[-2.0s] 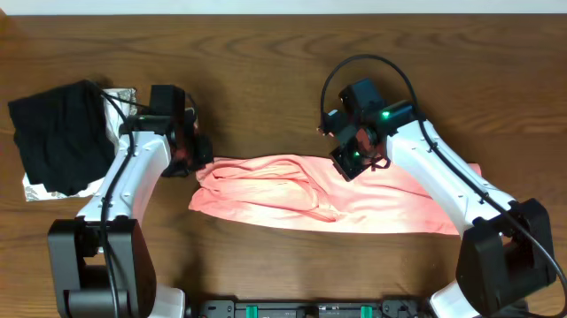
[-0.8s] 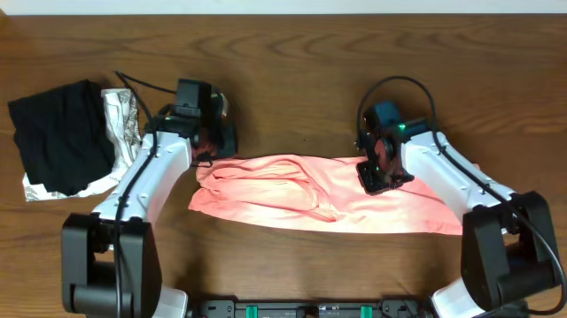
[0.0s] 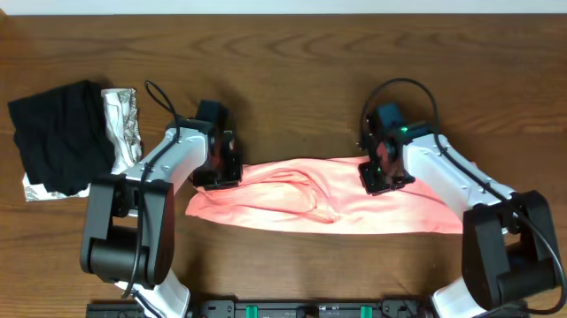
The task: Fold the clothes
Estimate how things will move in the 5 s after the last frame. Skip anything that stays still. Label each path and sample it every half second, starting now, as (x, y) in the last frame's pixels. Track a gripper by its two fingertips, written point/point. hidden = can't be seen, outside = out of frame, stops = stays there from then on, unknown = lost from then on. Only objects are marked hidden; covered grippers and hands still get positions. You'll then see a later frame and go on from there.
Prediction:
pink shirt: (335, 196) (337, 195) (339, 194) (340, 193) (341, 193) (342, 193) (342, 193) (343, 193) (327, 193) (316, 192) (314, 191)
robot's left gripper: (225, 187)/(235, 186) (215, 190)/(228, 189) (215, 190)/(228, 189) (211, 189)/(230, 188) (203, 172)/(228, 170) (174, 175)/(208, 167) (187, 196)/(220, 187) (208, 196)/(209, 196) (193, 189)/(194, 189) (167, 180)/(168, 180) (204, 162)/(205, 162)
robot's right gripper: (370, 188)/(378, 186) (385, 191)/(393, 190) (396, 184)/(406, 185) (408, 181)/(419, 183) (410, 181)/(420, 183) (410, 181)/(421, 183) (410, 181)/(421, 183) (410, 181)/(422, 183) (410, 182)/(424, 185) (418, 166)/(434, 169) (416, 169)/(433, 172)

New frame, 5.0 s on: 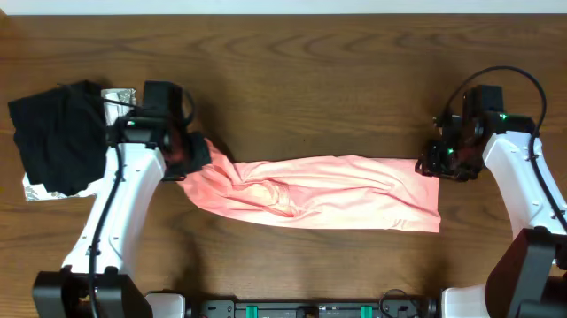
pink shirt: (313, 191) (326, 192) (333, 192) stops
robot's left gripper: (200, 162)/(201, 162) (245, 167)/(246, 167) (270, 171)/(271, 171) (294, 176)/(295, 176) (298, 169)/(314, 167) (273, 172)/(280, 172) (278, 175)/(280, 175) (300, 186)/(302, 186) (293, 183)/(310, 183) (252, 150)/(273, 148) (221, 157)/(245, 153)
robot's right gripper: (416, 168)/(433, 172) (415, 171)/(433, 174) (415, 171)/(432, 174) (414, 171)/(432, 175) (414, 172)/(432, 175) (414, 172)/(432, 175) (414, 173)/(432, 176) (414, 173)/(432, 176) (414, 174)/(432, 177) (414, 177)/(434, 180) (421, 185)/(450, 193)

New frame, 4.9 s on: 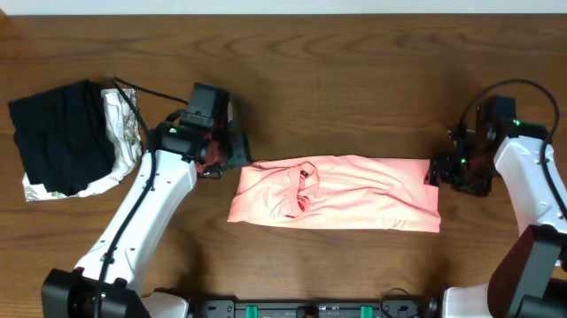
pink shirt: (335, 193) (335, 193) (335, 193) (335, 193) (349, 185) (393, 177) (397, 174) (377, 176) (367, 179) (364, 180) (359, 178)
robot's right gripper: (424, 181)/(453, 189) (410, 191)/(439, 200) (403, 190)/(430, 199) (406, 197)/(409, 198) (432, 175)/(432, 175) (486, 160)/(486, 160) (451, 151)/(451, 151) (396, 156)/(396, 156) (371, 159)/(371, 159) (370, 157)/(370, 157) (373, 141)/(373, 141)

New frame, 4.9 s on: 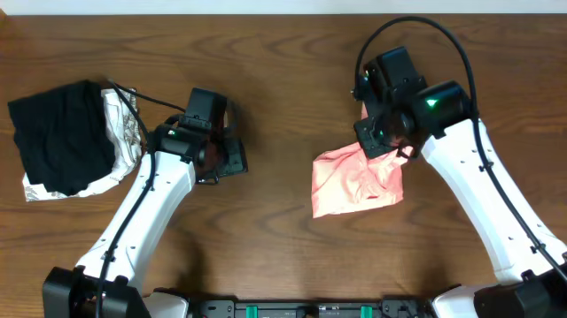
pink shirt: (359, 178) (360, 178) (356, 181) (353, 184) (353, 183) (353, 183) (353, 185) (355, 184) (356, 183) (354, 184) (343, 188)
robot's left gripper: (219, 166)/(243, 161) (219, 166)/(243, 161) (219, 166)/(243, 161) (219, 166)/(243, 161) (220, 166)/(245, 161) (252, 165)/(275, 165) (258, 167)/(282, 168) (271, 161)/(290, 164) (332, 154)/(342, 165) (322, 163)/(333, 174) (308, 191)/(315, 195)
robot's right gripper: (372, 139)/(372, 139) (375, 146)/(375, 146) (350, 162)/(357, 158) (340, 170)/(348, 166) (367, 157)/(371, 156) (360, 175)/(367, 173) (355, 186)/(373, 181) (360, 148)/(383, 142) (398, 151)/(420, 151) (400, 158)/(422, 158) (399, 158)/(423, 158)

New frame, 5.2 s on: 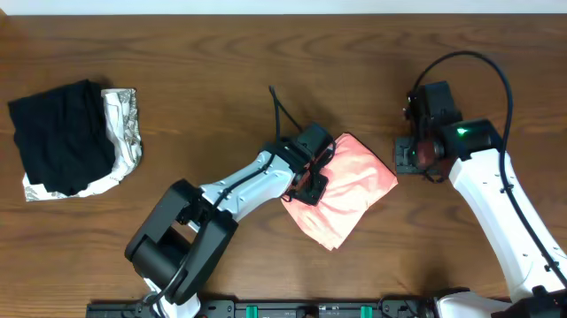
robot's left gripper: (309, 192)/(315, 195) (306, 189)/(312, 192) (306, 189)/(312, 192) (304, 192)/(311, 195) (303, 192)/(310, 195) (303, 192)/(310, 195) (303, 192)/(310, 195) (295, 163)/(318, 176) (279, 150)/(303, 162) (291, 161)/(313, 173) (296, 169)/(317, 179)
robot's right gripper: (401, 161)/(411, 161) (386, 175)/(386, 175) (370, 198)/(372, 198) (366, 199)/(370, 199) (383, 164)/(388, 163) (368, 178)/(373, 177) (366, 185)/(372, 185) (374, 156)/(386, 155) (382, 166)/(395, 165) (362, 177)/(370, 176) (356, 187)/(360, 186)

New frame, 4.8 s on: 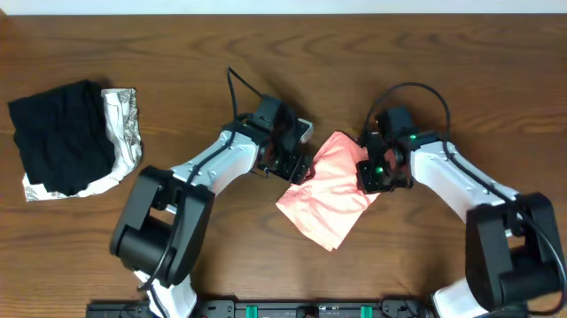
pink shirt: (331, 189) (327, 188) (334, 193) (309, 178) (239, 152) (169, 109) (75, 70) (31, 73) (54, 101) (69, 106) (70, 102)
robot's left gripper: (292, 164)/(313, 175) (308, 182)/(327, 190) (317, 199)/(320, 200) (304, 191)/(305, 191) (223, 136)/(224, 136) (149, 83)/(150, 83) (39, 59)/(40, 59) outside (46, 109)/(47, 108) (68, 96)/(68, 96) (66, 90)/(67, 89)
robot's right gripper: (358, 187)/(361, 186) (353, 178)/(358, 178) (352, 175)/(357, 175) (358, 176)/(362, 175) (383, 149)/(390, 147) (386, 154)/(393, 152) (387, 159)/(394, 157) (388, 163)/(395, 161) stops

